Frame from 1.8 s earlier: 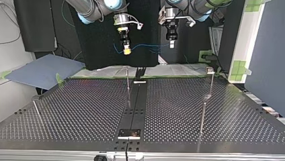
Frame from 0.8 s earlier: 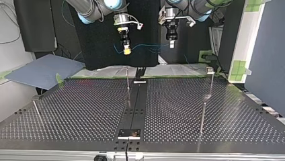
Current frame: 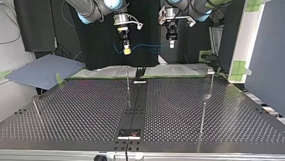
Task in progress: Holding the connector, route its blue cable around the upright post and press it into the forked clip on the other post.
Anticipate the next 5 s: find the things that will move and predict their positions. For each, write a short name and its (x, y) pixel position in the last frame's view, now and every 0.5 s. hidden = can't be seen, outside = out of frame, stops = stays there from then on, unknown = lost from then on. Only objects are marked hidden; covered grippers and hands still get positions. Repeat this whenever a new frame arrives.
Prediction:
thin blue cable: (147, 46) (147, 46) (147, 46) (147, 46) (147, 46) (147, 46) (147, 46) (147, 46) (148, 44) (151, 42) (154, 42)
robot's left gripper: (172, 46) (172, 46) (172, 46) (172, 46) (172, 46) (172, 46) (172, 46) (171, 47) (171, 47) (175, 43) (180, 44)
robot's right gripper: (127, 51) (127, 51) (127, 51) (127, 51) (127, 51) (127, 51) (127, 51) (128, 51) (128, 51) (131, 46) (131, 43)

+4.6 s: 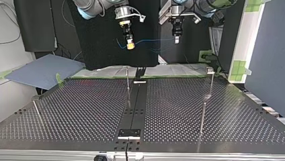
thin blue cable: (151, 42) (155, 42) (156, 47) (156, 52) (160, 58) (164, 63) (168, 69) (176, 78) (177, 88) (180, 98) (183, 108)
robot's left gripper: (177, 42) (181, 45) (184, 52) (186, 57) (189, 64) (197, 76) (212, 85) (230, 91) (229, 104) (244, 124) (251, 132)
robot's right gripper: (131, 46) (130, 43) (128, 48) (124, 53) (125, 58) (131, 58) (133, 69) (132, 79) (132, 88) (137, 99) (137, 104)

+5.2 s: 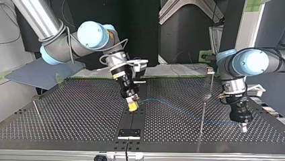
thin blue cable: (184, 112) (179, 114) (175, 112) (173, 105) (170, 95) (167, 86) (164, 82) (162, 81) (160, 80) (158, 73) (160, 68)
robot's left gripper: (246, 130) (234, 127) (220, 121) (215, 120) stops
robot's right gripper: (135, 104) (130, 106) (129, 104) (135, 95) (142, 80) (140, 68) (135, 60) (128, 58) (123, 54) (116, 46) (117, 41)

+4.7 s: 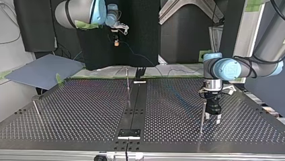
thin blue cable: (158, 71) (162, 66) (161, 64) (159, 66) (155, 69) (156, 70) (158, 67) stops
robot's left gripper: (214, 120) (213, 120) (213, 120) (215, 120) (215, 120) (215, 119) (215, 117) (210, 107) (219, 97) (235, 106) (247, 118)
robot's right gripper: (117, 42) (117, 41) (113, 43) (107, 47) (96, 56) (98, 59) (103, 59) stops

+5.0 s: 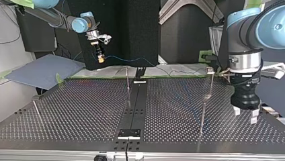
robot's left gripper: (247, 117) (222, 120) (201, 106) (200, 97) (205, 94) (214, 92) (214, 92) (213, 93) (201, 95) (189, 85) (186, 78)

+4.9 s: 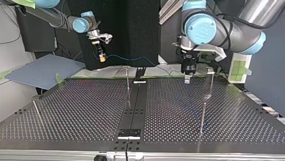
robot's left gripper: (188, 78) (182, 83) (188, 90) (188, 100) (194, 100) (191, 101) (193, 102) (193, 105) (195, 105) (189, 105) (186, 101)

